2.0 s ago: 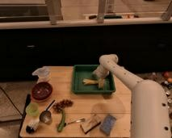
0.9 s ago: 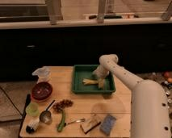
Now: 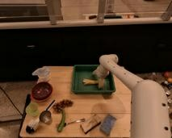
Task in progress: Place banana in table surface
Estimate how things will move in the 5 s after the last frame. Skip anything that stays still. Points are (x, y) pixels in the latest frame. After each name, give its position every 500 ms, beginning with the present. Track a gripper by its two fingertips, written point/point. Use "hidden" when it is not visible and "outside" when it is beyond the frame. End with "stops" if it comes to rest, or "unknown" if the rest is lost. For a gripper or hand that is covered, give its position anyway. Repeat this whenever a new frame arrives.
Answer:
pale yellow corn cob: (92, 82) (92, 82) (92, 82) (92, 82) (92, 82) (92, 82) (91, 81) (92, 80) (94, 79) (96, 77) (101, 76)
robot's right gripper: (98, 89)/(93, 76) (97, 87)/(93, 78) (98, 88)/(93, 76) (96, 89)/(90, 76) (94, 89)/(88, 78) (92, 86)/(90, 81) (92, 84)/(91, 83) (92, 81)/(92, 80) (92, 81)/(92, 80) (97, 79)/(96, 77) (102, 79)/(101, 77)

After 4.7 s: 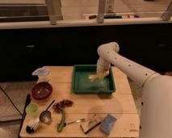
pale yellow corn cob: (97, 77) (103, 76) (107, 78) (109, 84) (105, 86) (102, 87) stops
robot's right gripper: (99, 79)/(98, 77) (103, 80)/(102, 76) (110, 83)/(106, 72) (114, 86)/(110, 73) (114, 85)/(112, 78) (114, 89)/(109, 75) (111, 86)/(105, 71) (105, 83)/(100, 67) (101, 87)/(100, 71) (101, 88)/(102, 73) (101, 89)/(103, 75)

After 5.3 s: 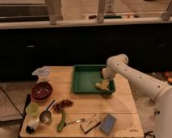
pale yellow corn cob: (102, 87) (102, 87) (102, 86) (103, 85) (103, 83) (102, 80) (103, 79) (110, 82) (117, 89) (118, 96) (117, 102)
robot's right gripper: (102, 90)/(104, 76) (102, 92)/(105, 78) (102, 90)/(104, 83) (103, 86)/(103, 86) (102, 85)/(102, 84) (101, 82)/(101, 81) (102, 81)/(101, 80) (110, 84)/(109, 83) (118, 92)/(117, 91) (118, 98)/(117, 97) (119, 103)/(116, 100)

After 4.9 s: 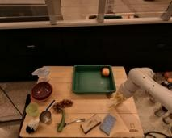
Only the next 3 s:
robot's right gripper: (118, 102)/(116, 100) (123, 108)/(113, 98) (126, 110)/(111, 96) (126, 109)/(111, 95) (128, 105)/(112, 92) (130, 102)/(114, 88) (130, 102)/(114, 88)

